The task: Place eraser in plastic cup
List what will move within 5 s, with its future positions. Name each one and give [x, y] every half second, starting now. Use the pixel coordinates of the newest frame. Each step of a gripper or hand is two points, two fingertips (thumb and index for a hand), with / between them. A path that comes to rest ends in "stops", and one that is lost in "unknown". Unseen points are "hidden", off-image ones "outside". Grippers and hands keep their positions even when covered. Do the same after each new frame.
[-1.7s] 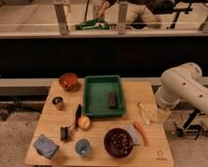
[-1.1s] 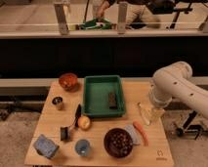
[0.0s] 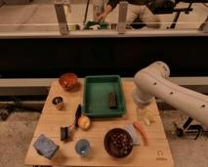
human hand: [102, 20]/[98, 20] [102, 23]/[98, 23] [102, 25]/[97, 26] [102, 28]/[97, 28] [102, 28]/[97, 29] [101, 28]/[97, 29] [98, 19]/[94, 16] [98, 23]/[93, 22] [98, 24]/[93, 23] [102, 25]/[98, 24] [101, 25]/[97, 25]
robot's right gripper: [141, 118]/[132, 96] [134, 116]/[126, 94] [130, 113]/[123, 92] [127, 113]/[121, 92] [123, 110]/[118, 90] [118, 109]/[113, 89] [116, 108]/[112, 89] [114, 107]/[110, 89] [115, 106]/[110, 88] [118, 101]/[110, 84] [118, 101]/[108, 84]

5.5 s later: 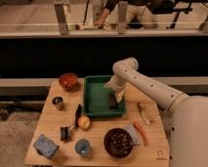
human hand: [99, 26]/[95, 25] [102, 26]/[98, 25] [105, 26]/[101, 26] [108, 26]/[104, 26] [110, 26]/[108, 27] [113, 26]/[111, 27] [115, 26]/[112, 28] [114, 26]/[111, 27] [113, 26]/[110, 27] [112, 26]/[109, 27] [111, 26]/[108, 27]
robot's right gripper: [118, 99]/[105, 86] [118, 98]/[102, 88] [120, 96]/[101, 90] [119, 95]/[100, 94] [119, 96]/[101, 93] [121, 96]/[103, 92] [121, 97]/[103, 93] [121, 98]/[102, 94] [121, 98]/[103, 94] stops

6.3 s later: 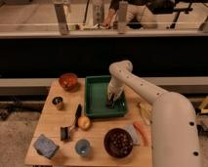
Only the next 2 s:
dark rectangular eraser: [112, 100] [108, 99] stops
human hand: [108, 26]/[105, 27] [118, 4]/[116, 3] [130, 11]/[127, 12] [135, 9]/[131, 11] [136, 7]/[132, 9]
robot's right gripper: [113, 97]/[111, 97] [112, 97]/[110, 96] [113, 97]/[108, 95] [116, 97]/[102, 88] [117, 100]/[102, 89]

